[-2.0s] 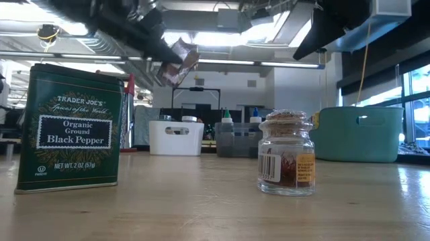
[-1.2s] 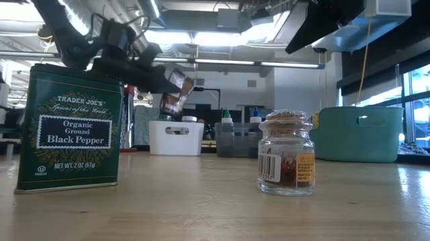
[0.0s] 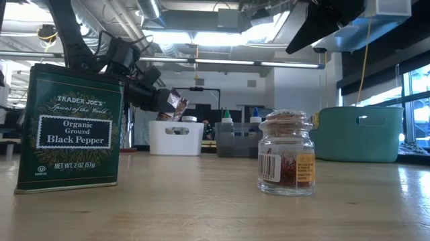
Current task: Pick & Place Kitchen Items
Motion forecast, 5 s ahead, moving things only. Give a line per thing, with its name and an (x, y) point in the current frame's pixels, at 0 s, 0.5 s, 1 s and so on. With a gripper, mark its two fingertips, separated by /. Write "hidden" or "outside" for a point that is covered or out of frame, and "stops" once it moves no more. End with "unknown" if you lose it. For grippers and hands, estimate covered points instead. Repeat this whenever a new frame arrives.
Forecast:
brown foil snack packet: (171, 112) (174, 119) (175, 122) (175, 124) (175, 127) (175, 130) stops
robot's left gripper: (175, 111)/(175, 111) (177, 118)/(178, 118) (179, 122)/(179, 122) (178, 123)/(179, 123) (177, 123)/(181, 123) (181, 117)/(185, 118) (168, 81)/(173, 84) (162, 45)/(164, 47) outside outside outside
robot's right gripper: (289, 48)/(289, 48) (288, 47)/(289, 47) (289, 48)/(289, 48) (289, 48)/(289, 48) (289, 48)/(289, 48) (289, 48)/(289, 48) (290, 48)/(290, 49) (289, 57)/(289, 57) (287, 50)/(287, 50) (296, 16)/(294, 20) outside

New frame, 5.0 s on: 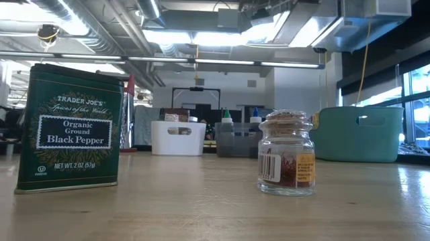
robot's left gripper: outside outside (139, 13)/outside (119, 51)/outside (117, 6)/outside (90, 43)/(79, 11) (82, 54)/(64, 20) (89, 46)/outside (92, 61)/(92, 26) (91, 76)/(90, 50) (88, 83)/(82, 60)

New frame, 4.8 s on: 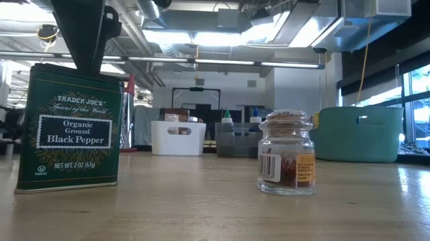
robot's left gripper: (88, 83)/(82, 61) (88, 84)/(82, 61) (92, 84)/(88, 59) (98, 84)/(96, 62) (88, 103)/(86, 90) (99, 102)/(96, 92) (100, 104)/(95, 94) (112, 103)/(105, 96) (90, 126)/(78, 120) (96, 131)/(82, 125) (94, 131)/(81, 126)

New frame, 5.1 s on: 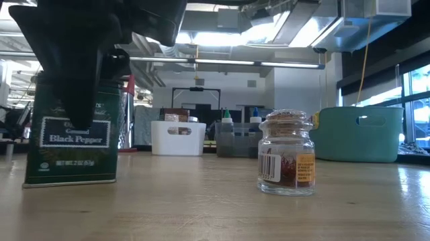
green black pepper tin: (74, 128) (94, 113) (149, 68) (188, 48) (189, 81) (190, 104) (186, 115) (185, 121) (186, 128) (186, 134) (187, 135)
robot's left gripper: (94, 131)/(81, 126) (107, 123)/(99, 119) (170, 38)/(169, 35) (185, 64)/(189, 64) (189, 86)/(194, 86) (187, 109)/(193, 108) (185, 117)/(192, 116) (186, 119)/(192, 118) (187, 132)/(194, 131) (190, 132)/(200, 129) (194, 111)/(208, 104)

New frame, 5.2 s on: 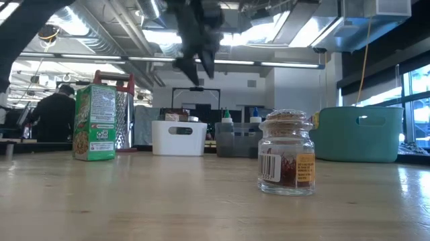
robot's left gripper: (198, 87)/(211, 80) (167, 32)/(172, 27) (133, 27)/(134, 22) (128, 36)/(127, 26) stops

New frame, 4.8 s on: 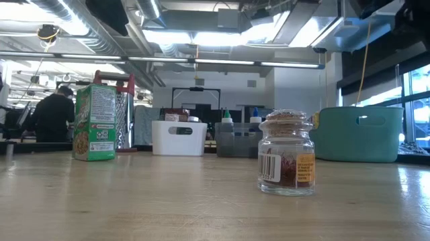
small spice bottle: hidden hidden hidden hidden hidden hidden hidden hidden (277, 54) (270, 78) (261, 107)
robot's right gripper: outside outside outside outside outside outside outside outside (301, 50)/(297, 55) (252, 59)/(252, 62) (248, 107)/(250, 108)

